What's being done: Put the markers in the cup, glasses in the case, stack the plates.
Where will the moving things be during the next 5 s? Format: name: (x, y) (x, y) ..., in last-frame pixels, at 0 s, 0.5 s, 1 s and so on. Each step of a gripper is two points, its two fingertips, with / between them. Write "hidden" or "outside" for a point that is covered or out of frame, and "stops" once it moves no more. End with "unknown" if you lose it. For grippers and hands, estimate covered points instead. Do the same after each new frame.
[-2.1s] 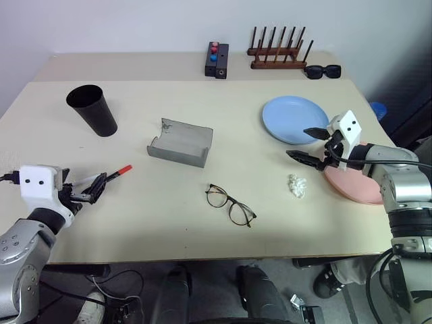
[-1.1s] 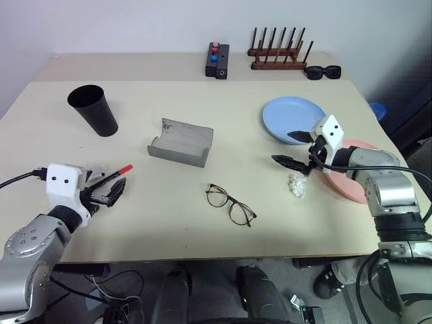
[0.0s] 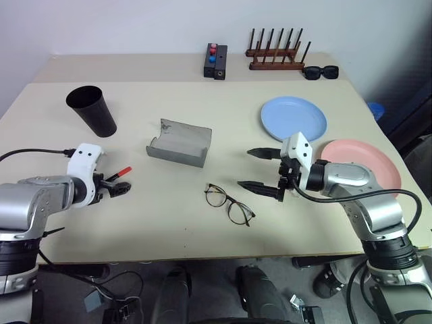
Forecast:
black marker with red cap: (109, 180) (107, 188) (110, 138) (50, 47) (63, 44) (77, 62) (85, 69) (105, 87) stops
left gripper: (131, 186)/(109, 178) (105, 199)/(102, 196) (113, 155)/(107, 153) (62, 69)/(54, 70) (73, 64)/(67, 65) (86, 77)/(80, 79) (92, 82)/(84, 82) (102, 89)/(92, 86) (104, 90)/(90, 86) (110, 86)/(99, 83) (111, 84)/(100, 83)
right gripper: (237, 182)/(247, 152) (226, 188)/(234, 156) (217, 192)/(224, 158) (203, 189)/(211, 154) (192, 181)/(203, 146) (194, 166)/(209, 134) (200, 148)/(219, 120) (199, 149)/(218, 120) stops

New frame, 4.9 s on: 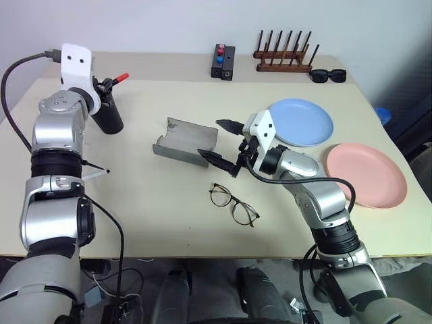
black marker with red cap: (105, 86) (108, 90) (107, 97) (107, 107) (107, 108) (100, 109) stops
white marker with black cap: (86, 178) (86, 178) (86, 178) (86, 178) (85, 178) (78, 182) (79, 181) (78, 180) (65, 146) (31, 65) (45, 50)
left gripper: (112, 82)/(101, 82) (107, 93)/(99, 89) (102, 101)/(89, 91) (94, 95)/(71, 82) (89, 89)/(65, 79) (81, 113)/(56, 104) (79, 179)/(59, 166) (71, 193)/(58, 183) (61, 166)/(56, 163) (45, 93)/(36, 92) (57, 69)/(50, 69)
right gripper: (197, 150)/(215, 122) (198, 150)/(216, 122) (198, 151)/(216, 123) (198, 151)/(216, 123) (199, 151)/(217, 123) (203, 156)/(221, 128) (206, 181)/(216, 150) (212, 192)/(220, 159) (211, 189)/(220, 156) (208, 182)/(217, 148) (192, 149)/(207, 117)

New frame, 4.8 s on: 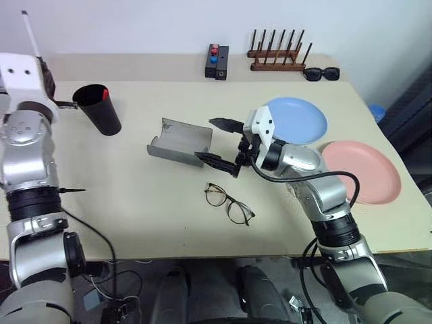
white marker with black cap: (34, 44) (61, 59) (81, 72) (95, 95) hidden hidden hidden hidden hidden hidden hidden
gray glasses case: (180, 142) (180, 142) (180, 142) (180, 142) (180, 142) (180, 143) (180, 143) (180, 145) (168, 153) (181, 156) (195, 160)
left gripper: (47, 64)/(40, 63) (72, 77)/(65, 77) (88, 86)/(77, 85) (96, 90)/(67, 89) (88, 77)/(48, 81) (100, 84)/(63, 85) (140, 131)/(118, 119) (173, 172)/(166, 152) (166, 172)/(162, 167) (177, 175)/(173, 169) (189, 180)/(187, 167)
right gripper: (194, 153)/(209, 120) (187, 143)/(205, 112) (183, 141)/(203, 109) (182, 142)/(201, 111) (182, 142)/(200, 111) (193, 151)/(210, 121) (218, 170)/(230, 138) (240, 184)/(249, 153) (244, 187)/(253, 156) (237, 193)/(245, 163) (233, 204)/(244, 175)

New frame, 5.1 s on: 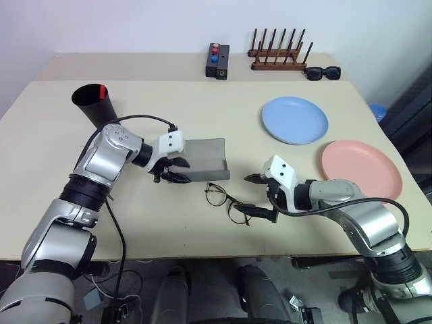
round-framed eyeglasses: (229, 205) (229, 205) (232, 204) (234, 199) (235, 197) (236, 197) (237, 197) (238, 194) (218, 173) (198, 152) (193, 151)
left gripper: (191, 181)/(190, 167) (187, 177)/(180, 161) (185, 198)/(176, 182) (182, 210)/(174, 193) (175, 211)/(166, 194) (182, 220)/(175, 202) (190, 223)/(184, 205) (195, 219)/(188, 200) (180, 209)/(172, 192) (166, 198)/(155, 184) (159, 195)/(147, 182)
right gripper: (233, 206)/(244, 178) (225, 207)/(238, 180) (228, 201)/(238, 183) (232, 194)/(237, 187) (232, 183)/(235, 180) (231, 197)/(239, 175) (233, 201)/(242, 178) (238, 190)/(240, 186) (217, 169)/(219, 165) (197, 147)/(199, 144) (193, 147)/(195, 144)

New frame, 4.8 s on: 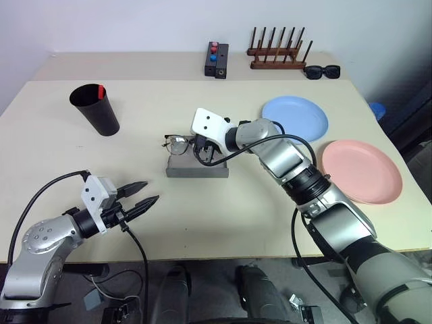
gray glasses case: (197, 157) (197, 157) (197, 157) (198, 159) (199, 160) (200, 163) (203, 166) (203, 167) (203, 170) (203, 173) (203, 175)
round-framed eyeglasses: (192, 147) (195, 158) (198, 166) (198, 167) (199, 168) (200, 171) (203, 174) (204, 174) (203, 174) (203, 173) hidden
left gripper: (159, 196)/(148, 182) (159, 194)/(147, 181) (157, 187)/(144, 176) (171, 168)/(162, 159) (185, 148)/(180, 143) (194, 139)/(192, 136) (201, 154)/(198, 151) (191, 146)/(189, 144) (187, 144)/(184, 141) (188, 150)/(185, 147) (179, 143)/(177, 139)
right gripper: (190, 142)/(192, 139) (196, 155)/(198, 151) (197, 160)/(205, 150) (217, 165)/(226, 151) (236, 171)/(248, 152) (248, 172)/(262, 151) (246, 168)/(260, 148) (244, 169)/(258, 149) (245, 169)/(260, 150) (251, 163)/(266, 146) (258, 151)/(275, 135)

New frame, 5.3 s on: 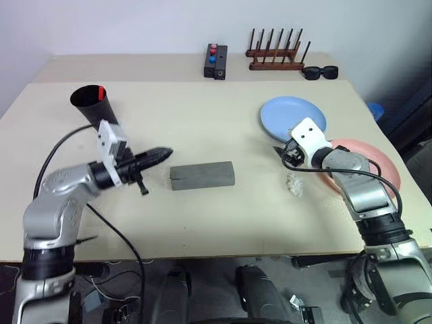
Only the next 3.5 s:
blue plate: (293, 120) (311, 114) (330, 108) (359, 133) (362, 152) (365, 167) stops
crumpled white tissue: (295, 185) (296, 185) (297, 185) (298, 185) (298, 185) (300, 183) (332, 174) (352, 169)
left gripper: (173, 151)/(170, 148) (178, 162)/(175, 159) (183, 172)/(181, 169) (193, 182)/(191, 179) (199, 192)/(196, 189) (203, 200)/(200, 197) (196, 192)/(194, 189) (190, 184)/(187, 181)
right gripper: (273, 146)/(288, 132) (292, 142)/(303, 131) (311, 137)/(317, 131) (331, 159)/(337, 153) (308, 175)/(317, 165) (292, 185)/(302, 176) (322, 175)/(333, 166) (334, 166)/(351, 152)

